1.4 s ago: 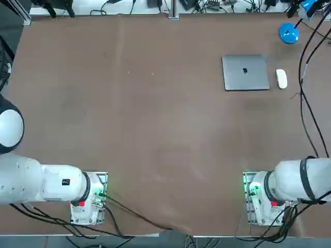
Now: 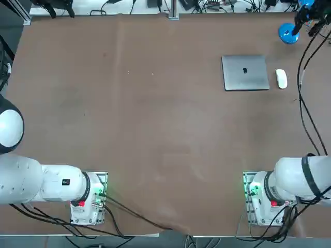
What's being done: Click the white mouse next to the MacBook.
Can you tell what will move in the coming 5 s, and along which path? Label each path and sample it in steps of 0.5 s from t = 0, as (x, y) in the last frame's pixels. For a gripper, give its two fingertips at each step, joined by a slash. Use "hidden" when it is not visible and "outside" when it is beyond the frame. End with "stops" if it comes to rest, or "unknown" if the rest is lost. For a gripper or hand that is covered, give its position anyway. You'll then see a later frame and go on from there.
right gripper: (293, 35)/(311, 36) (292, 49)/(304, 50) (290, 63)/(298, 64) (290, 72)/(294, 72) (288, 76)/(291, 78) (284, 80)/(288, 81) (282, 81)/(285, 82) (281, 82)/(284, 83) (280, 83)/(283, 84) stops

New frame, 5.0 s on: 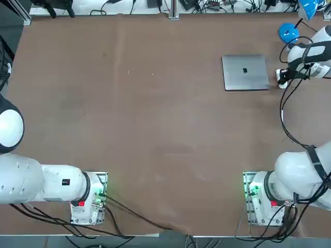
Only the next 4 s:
right gripper: (278, 83)/(282, 84) (278, 83)/(282, 84) (280, 81)/(283, 82) (286, 71)/(290, 72) (297, 53)/(303, 53) (302, 34)/(315, 33) (302, 20)/(320, 19) (295, 14)/(314, 10) (288, 11)/(308, 10)

